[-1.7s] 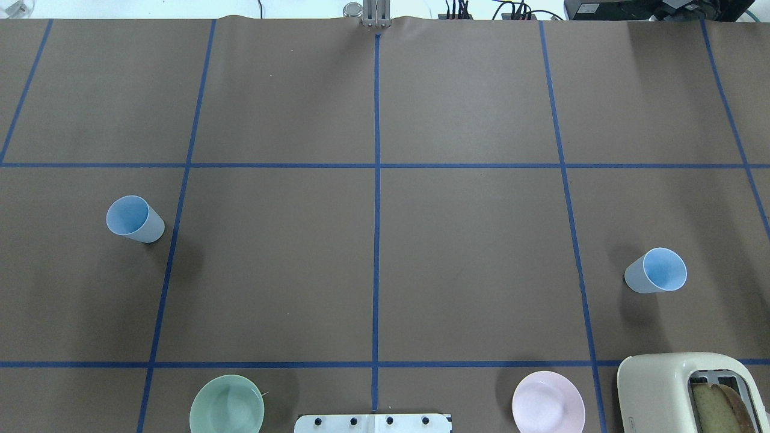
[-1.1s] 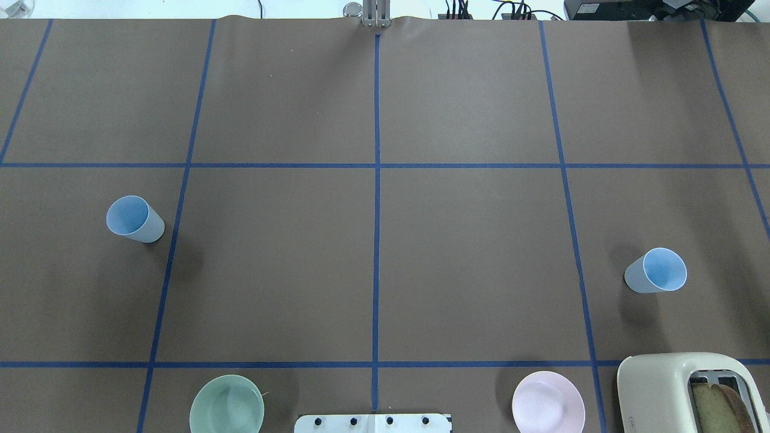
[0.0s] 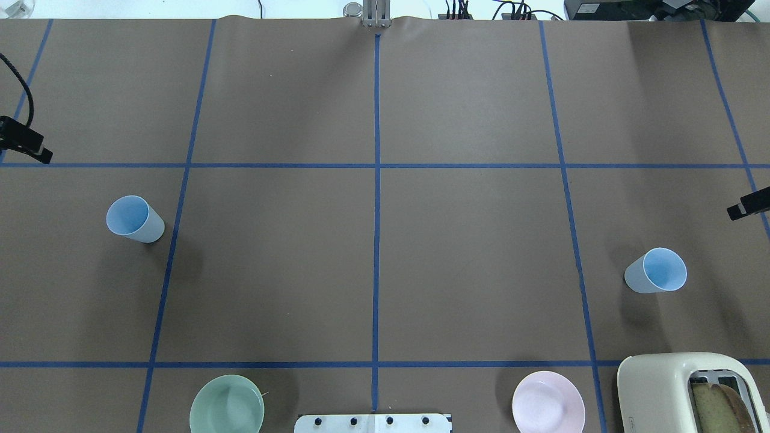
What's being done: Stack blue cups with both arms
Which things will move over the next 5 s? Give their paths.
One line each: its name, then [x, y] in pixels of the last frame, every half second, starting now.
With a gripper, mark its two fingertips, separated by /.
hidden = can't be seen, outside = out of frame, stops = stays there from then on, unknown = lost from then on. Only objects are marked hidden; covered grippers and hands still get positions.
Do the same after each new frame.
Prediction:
light blue cup: [135, 219] [135, 219] [135, 219] [135, 219] [135, 219] [136, 220] [144, 216] [170, 201] [208, 185] [239, 189] [270, 192]
robot's left gripper: outside/[45, 159] [50, 179]/[94, 181] [71, 193]/[114, 195] [86, 206]/[123, 208] [100, 211]/[124, 213] [109, 218]/[127, 220] [121, 219]/[122, 219] [152, 201]/[153, 201] [189, 189]/[190, 188] [220, 195]/[221, 195] [257, 199]/[258, 198]
robot's right gripper: [733, 214]/outside [724, 242]/[763, 234] [697, 248]/[738, 242] [692, 249]/[732, 242] [682, 249]/[721, 242] [675, 251]/[713, 243] [672, 252]/[706, 245] [668, 252]/[699, 245] [664, 258]/[694, 251] [661, 263]/[689, 256] [670, 261]/[676, 259]

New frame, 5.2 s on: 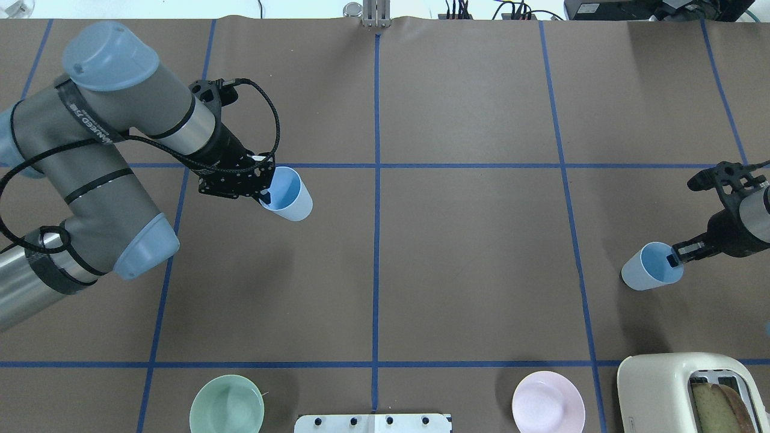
light blue cup: [285, 194] [294, 198] [310, 206] [337, 215] [364, 213] [368, 211] [371, 213] stops
light blue cup: [652, 266] [650, 266] [648, 254] [627, 218] [585, 179] [549, 170] [536, 171] [524, 172] [504, 170] [466, 171] [424, 177]
robot's left gripper: [266, 199]/[267, 199] [275, 203]/[276, 203] [288, 210]/[289, 209] [318, 221]/[319, 221] [343, 217]/[344, 216] [349, 214]/[350, 214] [352, 216]/[353, 216] [356, 218]/[358, 218] [346, 217]/[371, 213] [323, 193]/[351, 189] [271, 168]/[298, 165]
robot's right gripper: [670, 261]/[674, 260] [669, 260]/[671, 260] [670, 252]/[671, 251] [648, 215]/[650, 215] [607, 176]/[608, 176] [568, 167]/[569, 167] [556, 169]/[557, 169] [550, 169]/[552, 169] [526, 167]/[527, 167] [489, 167]/[490, 167] [444, 174]/[446, 174]

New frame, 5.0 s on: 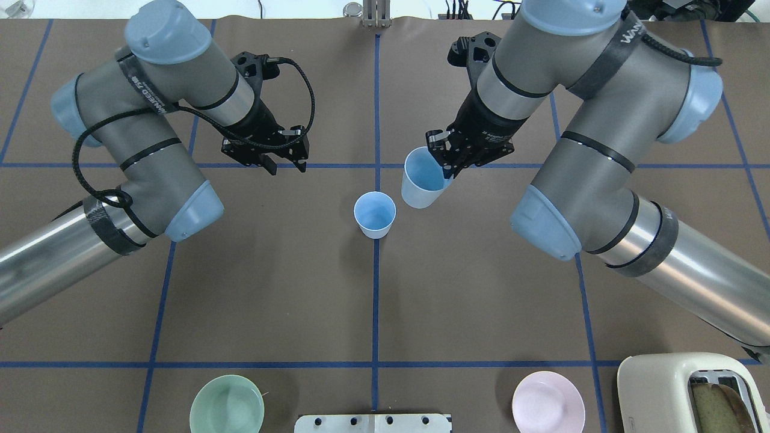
light blue cup: [426, 177] [407, 181] [389, 184] [380, 195] [377, 202] [376, 207] stops
robot's left gripper: [276, 170]/[303, 167] [227, 154]/[253, 154] [218, 154]/[243, 154] [217, 154]/[243, 154] [217, 154]/[242, 154] [217, 153]/[242, 154] [217, 153]/[242, 153] [207, 142]/[233, 142] [148, 114]/[188, 115] [47, 105]/[86, 110] outside
robot's right gripper: [447, 174]/[449, 174] [417, 177]/[419, 177] [407, 178]/[409, 178] [400, 190]/[402, 190] [398, 197]/[400, 197] [398, 200]/[400, 199] [389, 200]/[410, 198] [411, 166]/[460, 164] [520, 96]/[569, 102] [661, 83]/[712, 84] outside

